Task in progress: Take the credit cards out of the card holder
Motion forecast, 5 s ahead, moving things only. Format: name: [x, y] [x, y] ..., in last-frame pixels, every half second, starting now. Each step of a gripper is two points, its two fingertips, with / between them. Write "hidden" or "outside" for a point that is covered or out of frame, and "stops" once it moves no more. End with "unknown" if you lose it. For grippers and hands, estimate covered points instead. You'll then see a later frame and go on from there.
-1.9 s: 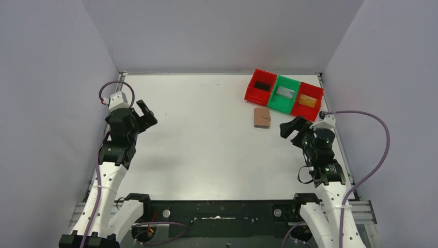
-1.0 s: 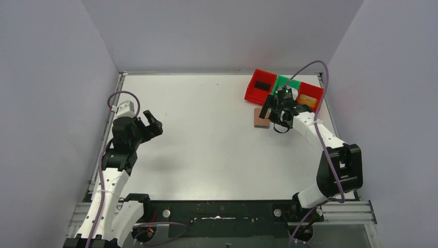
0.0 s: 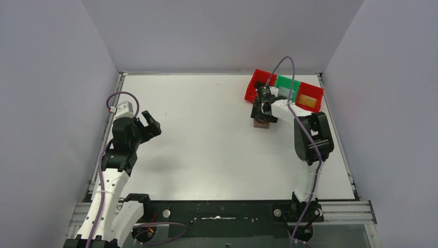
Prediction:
brown leather card holder: [261, 118] [248, 141] [242, 150] [238, 153] [230, 159] [226, 162] stops
red and green three-bin tray: [284, 95] [284, 95] [284, 95] [284, 95] [284, 95] [284, 95] [284, 95] [284, 95] [279, 101] [261, 110] [240, 116]
right gripper: [253, 117]/[268, 120] [240, 141]/[255, 141] [241, 137]/[255, 139] [237, 144]/[248, 147] [250, 121]/[263, 125] [264, 97]/[275, 101] [260, 94]/[270, 97] [260, 95]/[268, 98] [250, 105]/[258, 107] [230, 115]/[239, 117] [209, 124]/[218, 125]

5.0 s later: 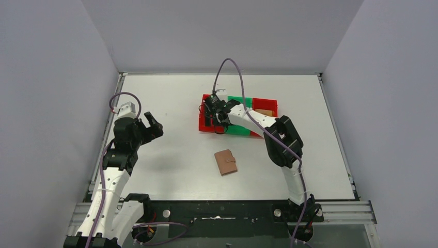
red and green three-bin tray: [238, 116] [229, 122] stops
left gripper: [146, 112]/[162, 134] [146, 112]/[162, 134] [146, 112]/[162, 134] [147, 112]/[163, 134] [148, 112]/[164, 134] [148, 112]/[164, 134] [148, 112]/[164, 134] [148, 112]/[164, 134] [148, 112]/[164, 134] [152, 113]/[168, 134] [166, 118]/[185, 135]
right gripper: [207, 125]/[216, 126] [199, 134]/[208, 134] [209, 135]/[222, 137] [224, 138]/[238, 140] [231, 138]/[244, 140] [229, 136]/[242, 138] [228, 137]/[241, 138] [229, 135]/[242, 137] [222, 152]/[235, 153] [217, 168]/[231, 167] [215, 168]/[226, 169]

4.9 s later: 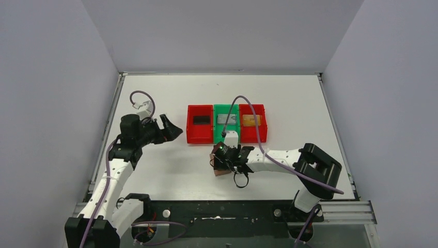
left gripper: [163, 115]/[182, 132] [187, 136]/[203, 156] [187, 139]/[204, 158] [186, 142]/[204, 161] [191, 145]/[206, 163] [197, 147]/[209, 165] [202, 149]/[212, 167] stops

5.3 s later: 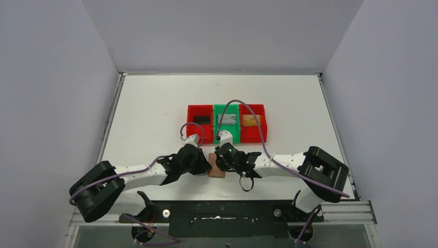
left gripper: [202, 150]/[211, 168] [201, 151]/[210, 169] [200, 152]/[209, 169] [199, 152]/[208, 170] [199, 152]/[208, 170] [196, 149]/[207, 167] [187, 145]/[202, 161] [180, 145]/[197, 158] [183, 146]/[199, 161] [190, 146]/[204, 163] [196, 146]/[208, 164]
right gripper: [217, 164]/[222, 170] [223, 163]/[226, 169] [227, 164]/[230, 168] [227, 165]/[229, 169] [226, 165]/[229, 169] [227, 166]/[229, 170] [221, 163]/[225, 168] [214, 159]/[218, 164] [222, 160]/[226, 165] [232, 163]/[235, 168] [234, 166]/[237, 170]

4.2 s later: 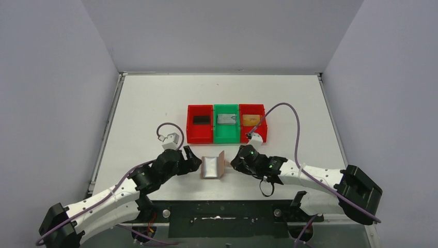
left gripper: [187, 146]/[201, 162] [193, 146]/[206, 163] [198, 146]/[210, 165] [204, 147]/[215, 166] [203, 146]/[214, 164] [203, 147]/[214, 167] [204, 146]/[215, 166] [204, 145]/[214, 165] [205, 147]/[215, 167] [206, 149]/[215, 169] [207, 147]/[218, 168]

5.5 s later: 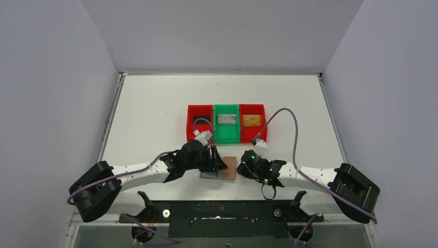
left gripper: [214, 147]/[227, 167] [222, 149]/[231, 171] [218, 150]/[227, 171] [218, 151]/[226, 172] [215, 149]/[223, 169] [208, 148]/[215, 169] [212, 148]/[220, 169] [211, 147]/[219, 168] [206, 147]/[213, 168] [208, 148]/[214, 169] [213, 146]/[222, 167]
right gripper: [237, 169]/[240, 173] [237, 162]/[242, 169] [233, 163]/[241, 169] [229, 163]/[238, 168] stops

